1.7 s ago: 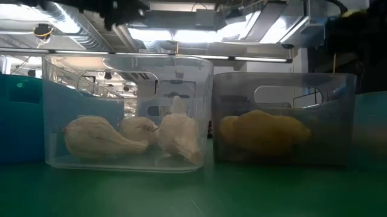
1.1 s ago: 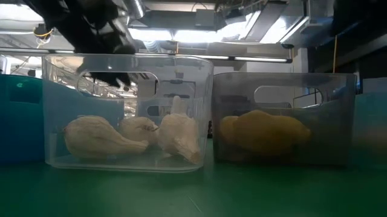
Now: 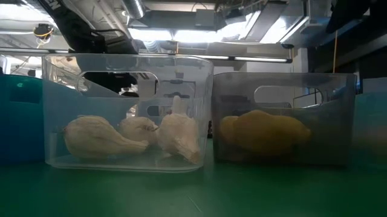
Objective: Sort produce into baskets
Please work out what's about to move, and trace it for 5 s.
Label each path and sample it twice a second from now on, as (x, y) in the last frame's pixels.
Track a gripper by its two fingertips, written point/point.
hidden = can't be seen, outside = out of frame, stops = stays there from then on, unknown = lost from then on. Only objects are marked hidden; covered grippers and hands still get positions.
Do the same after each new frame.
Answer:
dark cucumber: hidden hidden hidden hidden (116, 44) (101, 16) hidden hidden hidden hidden hidden
robot's left gripper: (115, 121)/(124, 123) (111, 131)/(120, 133) (112, 132)/(118, 133) (122, 120)/(127, 119) (131, 61)/(132, 52) (89, 13)/outside (63, 49)/(71, 30) (62, 67)/(75, 59) (47, 91)/(63, 86) (44, 104)/(60, 101) (45, 104)/(60, 101)
robot's right gripper: (329, 20)/(325, 34) (329, 19)/(324, 33) (329, 19)/(324, 33) (329, 19)/(324, 33) (326, 20)/(322, 33) (326, 20)/(322, 33) (327, 20)/(322, 33) (327, 20)/(321, 33) (332, 36)/(325, 46) (334, 33)/(326, 45) (333, 32)/(325, 45)

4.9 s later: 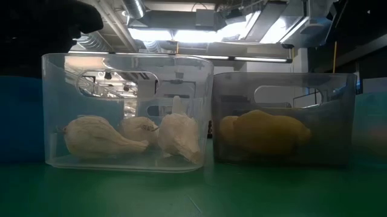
robot's left gripper: (45, 104)/(60, 101) (46, 104)/(61, 101) (37, 106)/(65, 99) (91, 62)/(106, 57) (117, 88)/(125, 91) (113, 112)/(121, 114) (112, 124)/(120, 125) (108, 137)/(117, 139) (116, 135)/(120, 136) (123, 107)/(128, 106) (107, 43)/(114, 34)

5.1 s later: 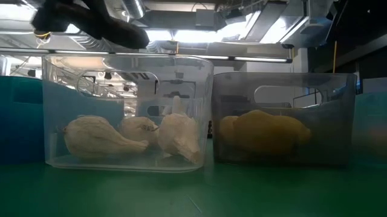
dark cucumber: (105, 27) (64, 57) (53, 72) hidden hidden hidden hidden hidden hidden hidden hidden
robot's left gripper: (101, 39)/(109, 29) (44, 66)/(58, 54) (31, 82)/(47, 75) (18, 96)/(35, 90) (12, 99)/(33, 93) (10, 92)/(39, 81) (97, 1)/outside outside outside outside outside
robot's right gripper: (333, 31)/(325, 44) (334, 31)/(325, 44) (330, 27)/(321, 41) (329, 27)/(321, 40) (329, 27)/(321, 40) (321, 22)/(312, 35) outside outside outside outside outside

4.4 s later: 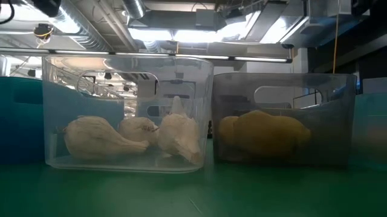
robot's left gripper: outside outside (54, 12)/outside (50, 22)/outside stops
robot's right gripper: outside outside (356, 10)/(331, 27) (356, 28)/(330, 42) (356, 32)/(330, 44) stops

